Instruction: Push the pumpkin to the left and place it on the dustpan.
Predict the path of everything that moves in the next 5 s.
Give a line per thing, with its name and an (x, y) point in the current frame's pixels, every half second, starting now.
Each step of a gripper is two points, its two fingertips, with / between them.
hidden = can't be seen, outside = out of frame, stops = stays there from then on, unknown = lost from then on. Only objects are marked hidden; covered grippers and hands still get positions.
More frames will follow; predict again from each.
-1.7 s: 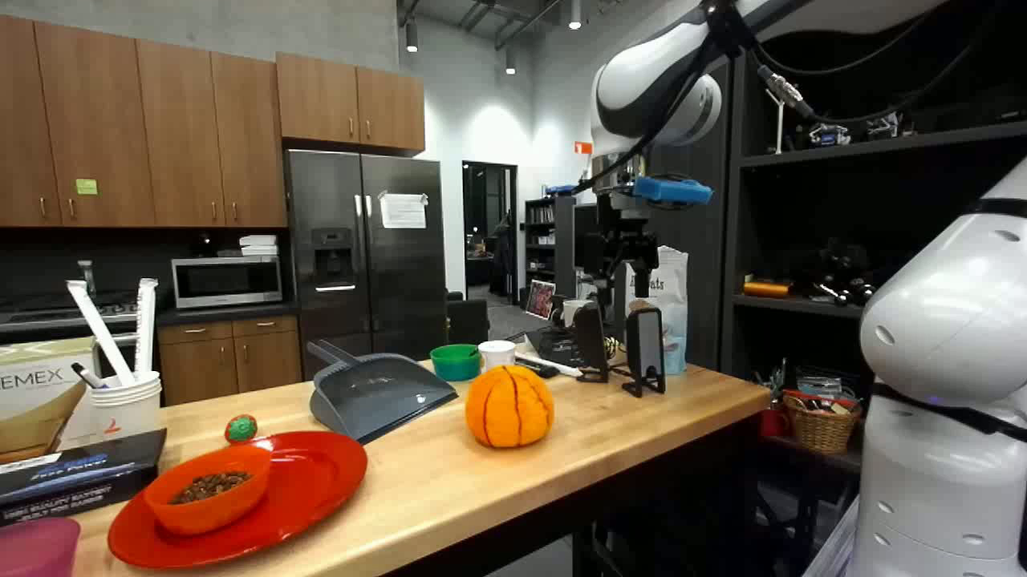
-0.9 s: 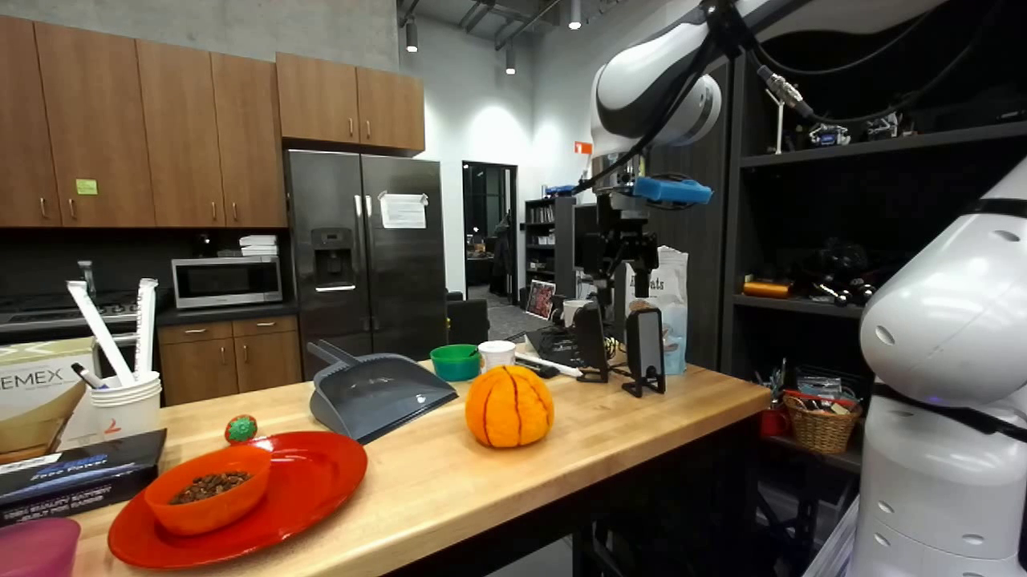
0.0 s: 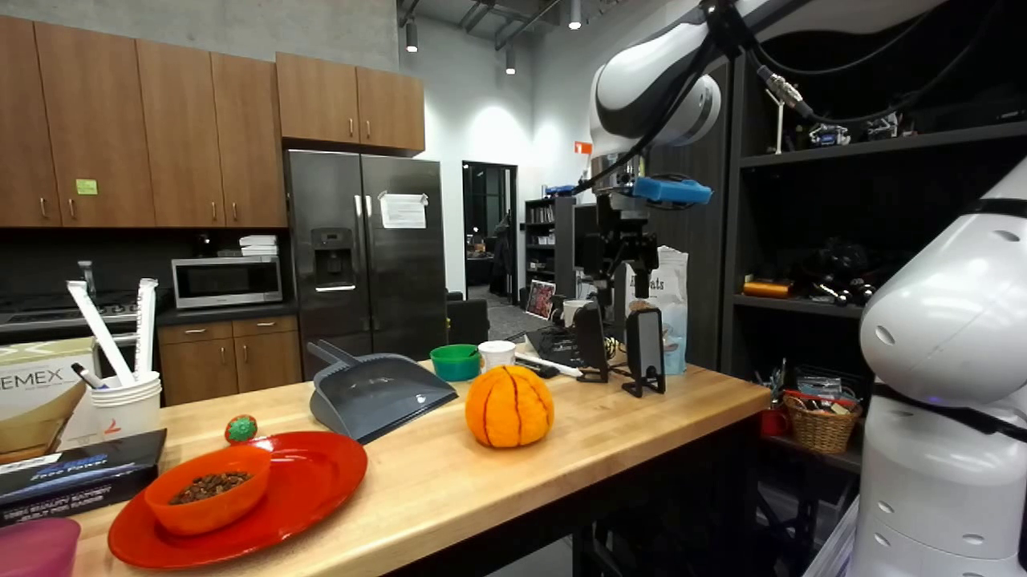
orange plush pumpkin: (509, 407) (509, 407) (509, 407) (509, 407) (509, 407) (509, 407) (498, 409) (477, 411) (451, 414) (402, 420) (400, 421)
gripper: (640, 301)/(606, 309) (643, 303)/(610, 310) (643, 301)/(617, 311) (648, 304)/(631, 313) (651, 305)/(642, 311) (590, 363)/(584, 376) (543, 406)/(535, 422) (540, 405)/(532, 421) (513, 403)/(503, 420) (462, 395)/(446, 414) (462, 394)/(446, 414)

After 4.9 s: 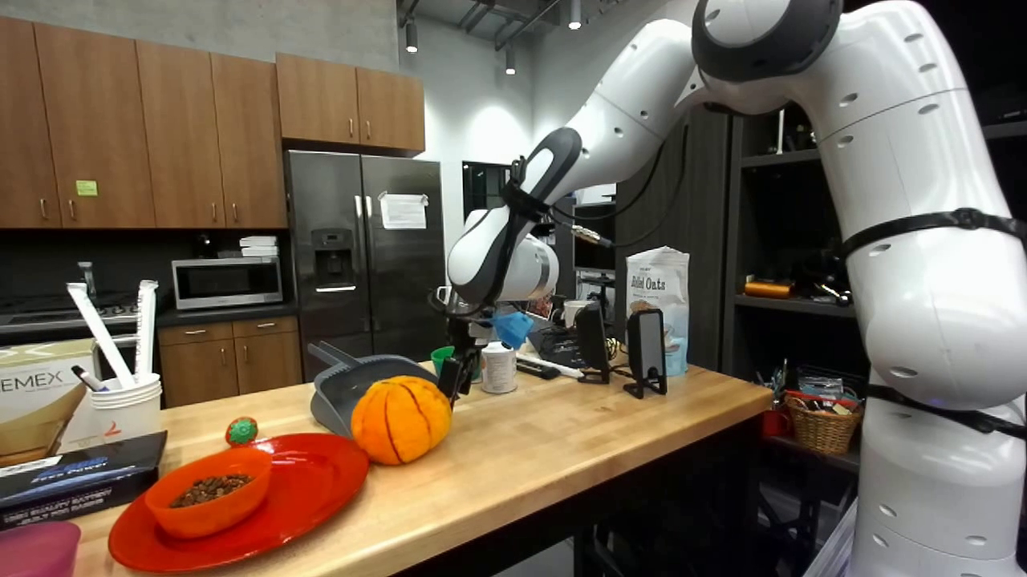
orange plush pumpkin: (401, 420) (393, 424) (385, 429) (386, 429) (388, 428) (388, 428) (388, 428) (388, 428) (381, 425) (374, 420) (355, 401)
red plate: (241, 497) (226, 502) (212, 507) stops
orange bowl of beans: (209, 489) (194, 494) (180, 499) stops
gripper: (462, 394)/(446, 414) (458, 397)/(443, 417) (443, 407)/(430, 423) (445, 391)/(428, 405) (450, 357)/(429, 365) (453, 333)/(435, 337) (463, 362)/(451, 363) (443, 407)/(434, 408) (421, 404)/(410, 405) (405, 385)/(383, 397) (398, 357)/(368, 378)

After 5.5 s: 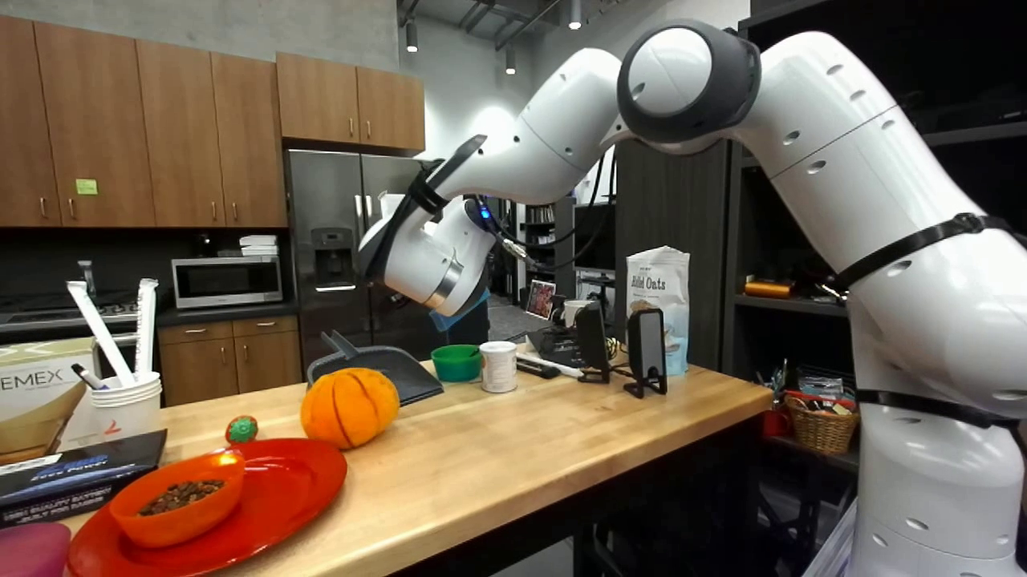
orange plush pumpkin: (350, 407) (369, 405) stops
gripper: (412, 297)/(381, 317) (409, 303)/(377, 323) (411, 302)/(379, 322) (411, 302)/(379, 322) (405, 301)/(373, 321) (409, 247)/(376, 264) (418, 272)/(386, 289) (425, 312)/(396, 325) (433, 319)/(408, 324) (454, 330)/(436, 331) (419, 379)/(398, 383)

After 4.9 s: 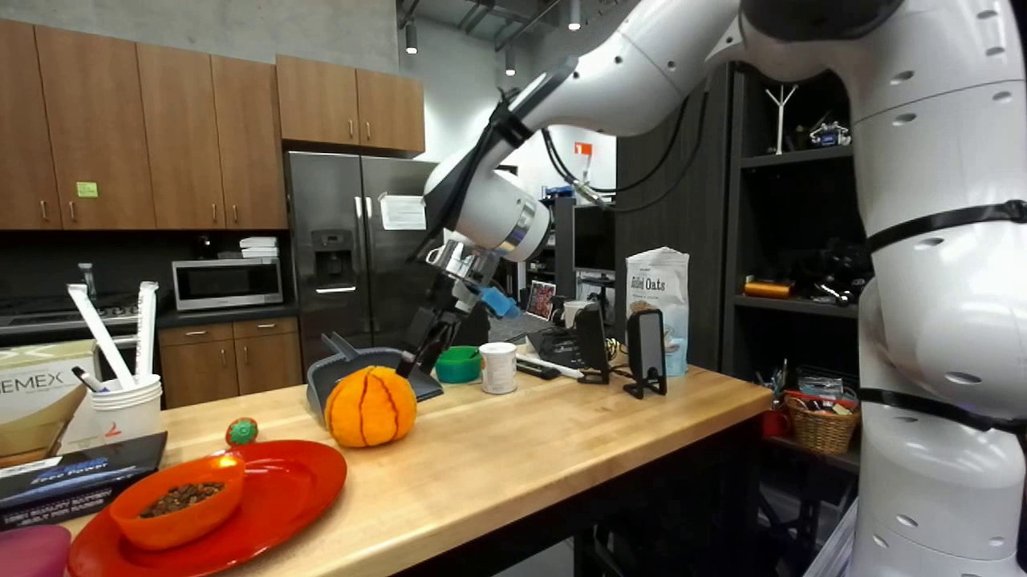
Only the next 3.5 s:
orange plush pumpkin: (371, 404) (371, 404) (370, 406) (363, 404) (348, 394) stops
gripper: (425, 371)/(405, 375) (417, 384)/(396, 390) (416, 407)/(392, 416) (411, 408)/(382, 425) (410, 382)/(378, 403) (416, 328)/(380, 345) (408, 304)/(370, 323) (411, 302)/(373, 321)

